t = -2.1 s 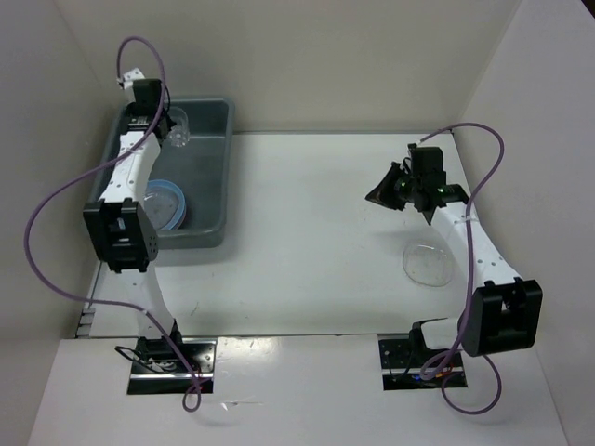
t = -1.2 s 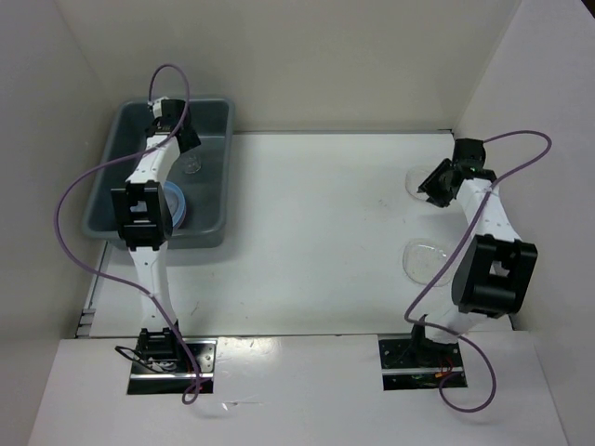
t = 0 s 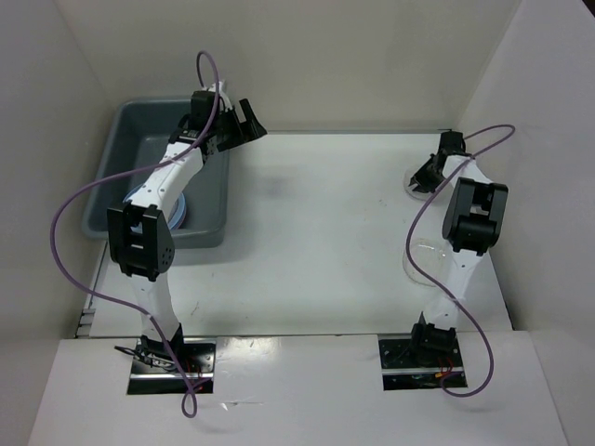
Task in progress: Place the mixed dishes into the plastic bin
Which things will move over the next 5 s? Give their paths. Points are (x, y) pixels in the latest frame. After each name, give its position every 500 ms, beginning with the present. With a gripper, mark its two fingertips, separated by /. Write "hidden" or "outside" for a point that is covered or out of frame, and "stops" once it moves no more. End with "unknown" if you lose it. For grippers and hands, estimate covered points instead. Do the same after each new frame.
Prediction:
smoky clear plate: (424, 184) (393, 186) (352, 196) (318, 206) (318, 206) (319, 208) (319, 203) (241, 178) (157, 179) (152, 204) (148, 210)
robot's left gripper: (242, 141)/(265, 132) (246, 143)/(269, 135) (254, 151)/(278, 143) (293, 172)/(310, 170) (282, 204)/(297, 204) (291, 212)/(299, 212) (301, 204)/(301, 204) (223, 130)/(223, 130) (138, 184)/(138, 184) (121, 205)/(139, 195) (156, 145)/(183, 134)
robot's right gripper: (409, 186)/(413, 189) (375, 187)/(379, 190) (321, 205)/(325, 208) (332, 188)/(338, 191) (398, 197)/(405, 202) (405, 215)/(414, 220) (407, 216)/(415, 221) (402, 216)/(410, 222) (399, 216)/(407, 221) (399, 216)/(407, 221) (414, 227)/(421, 231)

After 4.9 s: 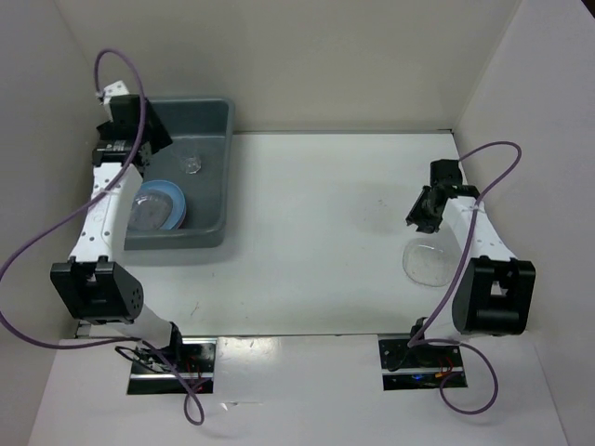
clear squarish plate: (429, 263) (429, 263) (411, 253) (385, 237) (355, 214) (351, 210) (351, 210) (353, 211) (314, 167) (214, 126) (145, 179)
robot's left gripper: (134, 151)/(160, 138) (236, 160)/(262, 156) (242, 166)/(267, 162) (257, 181)/(280, 175) (294, 209)/(314, 203) (311, 208)/(326, 205) (312, 212)/(324, 209) (327, 212)/(330, 211) (327, 196)/(327, 196) (160, 117)/(160, 117) (128, 207)/(128, 207)
robot's right gripper: (410, 224)/(418, 229) (428, 241)/(428, 241) (412, 255)/(412, 255) (367, 228)/(367, 228) (334, 183)/(334, 183) (375, 166)/(376, 167) (394, 174)/(396, 175) (396, 181)/(397, 182) (396, 184)/(397, 185) (395, 192)/(396, 193) (395, 194)/(396, 196)

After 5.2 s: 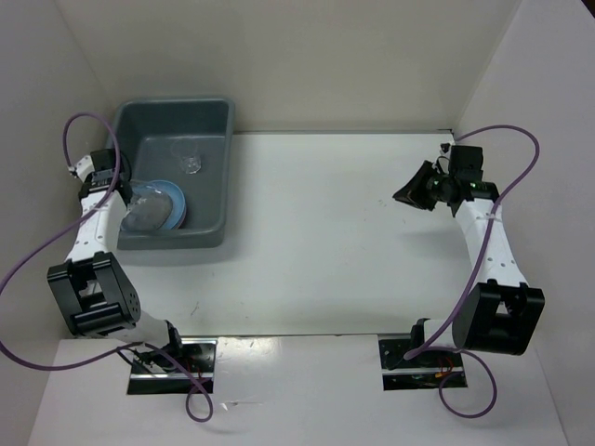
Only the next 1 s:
robot's left gripper: (124, 211)/(124, 211) (105, 205)/(130, 183) (129, 209)/(156, 189)
robot's right gripper: (395, 196)/(396, 197) (394, 196)/(396, 198) (388, 196)/(404, 206)

